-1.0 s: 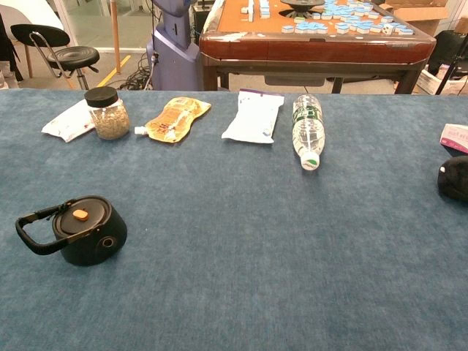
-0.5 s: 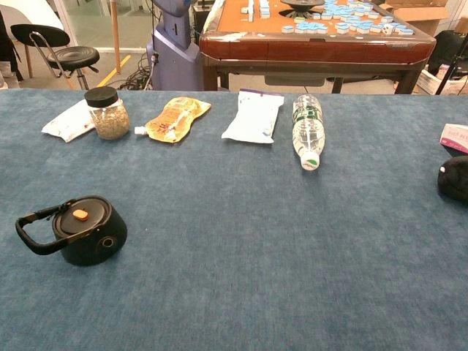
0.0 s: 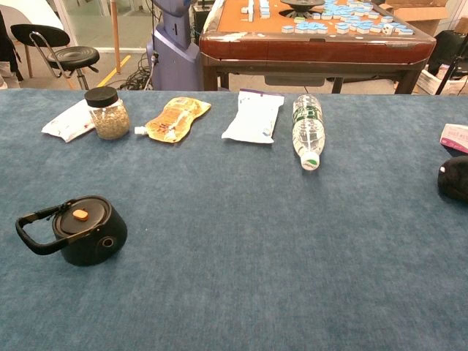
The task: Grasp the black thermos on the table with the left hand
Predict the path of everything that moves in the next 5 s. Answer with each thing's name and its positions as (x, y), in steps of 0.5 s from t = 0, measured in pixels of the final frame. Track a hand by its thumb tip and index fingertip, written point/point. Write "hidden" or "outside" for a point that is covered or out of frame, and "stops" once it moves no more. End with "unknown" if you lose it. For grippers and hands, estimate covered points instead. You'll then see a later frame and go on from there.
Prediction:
black kettle with handle: (83, 230) (83, 230) (83, 230) (83, 230) (82, 231) (82, 232) (82, 232) (80, 234) (80, 235) (82, 235) (85, 240)
left robot hand: outside (0, 230)/(26, 181) (6, 246)/(45, 205) (18, 258)/(53, 225) (22, 264)/(50, 237) (27, 272)/(51, 246) (26, 277)/(46, 250) (30, 284)/(42, 263) (32, 293)/(35, 275) (41, 291)/(17, 275) (74, 271)/(16, 227)

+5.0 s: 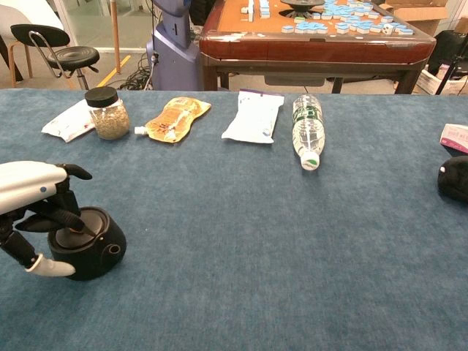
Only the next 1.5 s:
black kettle with handle: (85, 240) (78, 222) (57, 183) (46, 170)
left robot hand: (74, 271)/(16, 227) (93, 205)/(20, 179) (73, 141)/(11, 133) (61, 133)/(3, 125)

